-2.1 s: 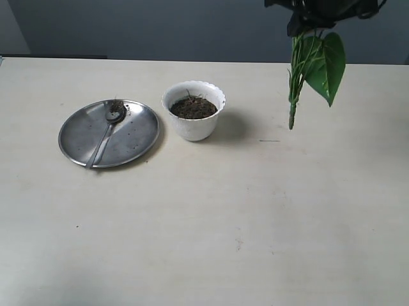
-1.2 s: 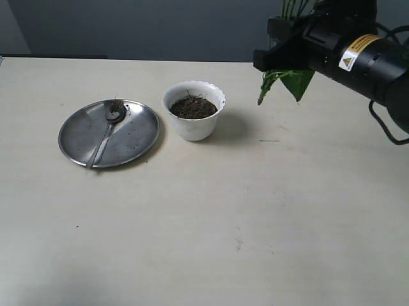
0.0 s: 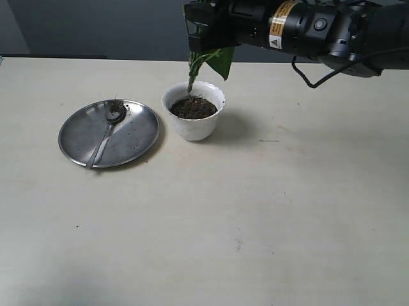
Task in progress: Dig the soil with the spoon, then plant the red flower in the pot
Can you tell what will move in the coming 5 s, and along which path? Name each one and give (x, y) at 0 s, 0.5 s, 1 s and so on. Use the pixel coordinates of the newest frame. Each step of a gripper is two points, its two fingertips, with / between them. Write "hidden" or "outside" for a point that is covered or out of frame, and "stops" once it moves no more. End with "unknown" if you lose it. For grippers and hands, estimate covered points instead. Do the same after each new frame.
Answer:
red flower with green leaves: (206, 38) (210, 37) (209, 40) (206, 40) (203, 40) (203, 40) (205, 41) (206, 43) (202, 43) (197, 43) (197, 43)
gripper: (190, 43)/(185, 12) (183, 45)/(185, 16) (183, 54)/(185, 29) (181, 55)/(182, 29) (179, 56)/(178, 28) (178, 58)/(178, 29) (181, 60)/(182, 29) (183, 65)/(185, 34) (182, 73)/(183, 44) (181, 79)/(180, 52) (181, 87)/(180, 58)

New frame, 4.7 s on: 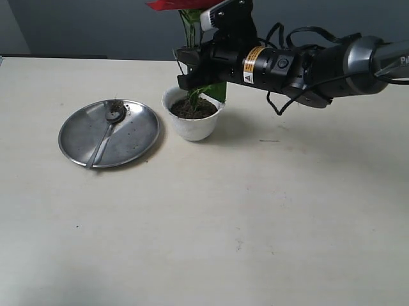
red flower with green leaves: (195, 43) (198, 43) (199, 44) (199, 45) (201, 43) (202, 42) (201, 42) (196, 42) (191, 43) (190, 43) (186, 46)
gripper: (180, 82)/(178, 55) (182, 90)/(182, 61) (183, 94)/(183, 63) (182, 94)/(183, 63) (183, 91)/(184, 60) (184, 89)/(185, 58) (184, 89)/(184, 60) (181, 89)/(180, 61) (178, 89)/(177, 63) (178, 89)/(176, 63) (177, 91)/(175, 65)

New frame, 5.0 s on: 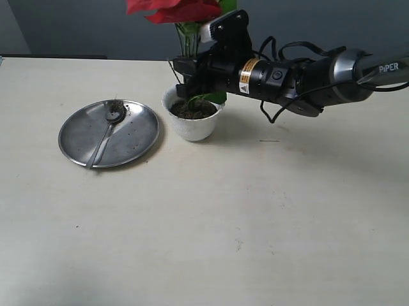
red flower with green leaves: (187, 45) (177, 68) (167, 92) (174, 78) (171, 75) (168, 79) (195, 75) (202, 67) (204, 59) (206, 54) (210, 55)
white pot with soil: (194, 110) (189, 103) (185, 96) stops
gripper: (177, 90)/(174, 64) (179, 102)/(178, 77) (181, 115)/(181, 89) (186, 106)/(183, 79) (187, 103)/(184, 75) (188, 101)/(185, 73) (195, 83)/(190, 57) (198, 74)/(193, 49) (199, 67)/(193, 44) (199, 62)/(194, 41) (193, 60)/(190, 41)

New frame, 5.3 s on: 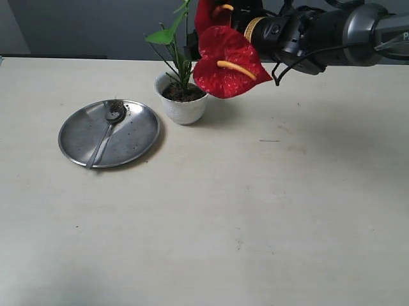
red flower with green leaves: (212, 54) (212, 46) (204, 43) (200, 36) (191, 31) (185, 32) (178, 31) (171, 31) (187, 31) (195, 31) (194, 33)
gripper: (189, 56)/(188, 40) (187, 49)/(183, 40) (182, 46)/(177, 37) (178, 38)/(174, 27) (172, 26)/(170, 17) (165, 24)/(164, 14) (163, 24)/(166, 17) (161, 24)/(168, 20) (175, 24)/(182, 20) (178, 30)/(185, 27) (177, 35)/(185, 32)

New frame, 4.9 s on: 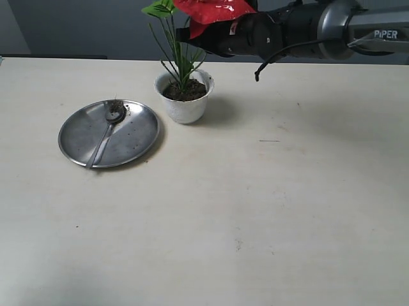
red flower with green leaves: (194, 33) (191, 33) (188, 32) (185, 32) (208, 34) (209, 34) (208, 35) (208, 37) (202, 38) (197, 41) (193, 45)
gripper: (177, 35)/(185, 31) (178, 37)/(186, 34) (180, 39)/(187, 36) (181, 41)/(189, 38) (189, 42)/(196, 41) (188, 44)/(196, 42) (188, 45)/(196, 45) (190, 65)/(203, 75) (189, 60)/(204, 74) (187, 62)/(203, 77) (185, 67)/(203, 83)

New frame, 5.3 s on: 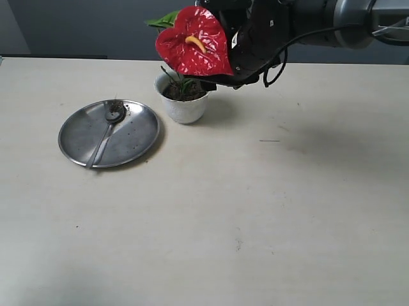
red flower with green leaves: (190, 47) (193, 50) (194, 43) (203, 45) (206, 46) stops
gripper: (184, 70)/(203, 86) (190, 71)/(208, 87) (195, 70)/(207, 88) (210, 93)/(223, 106) (233, 85)/(245, 95) (277, 58)/(300, 71) (286, 47)/(305, 50) (297, 39)/(309, 39) (329, 30)/(340, 31) outside outside

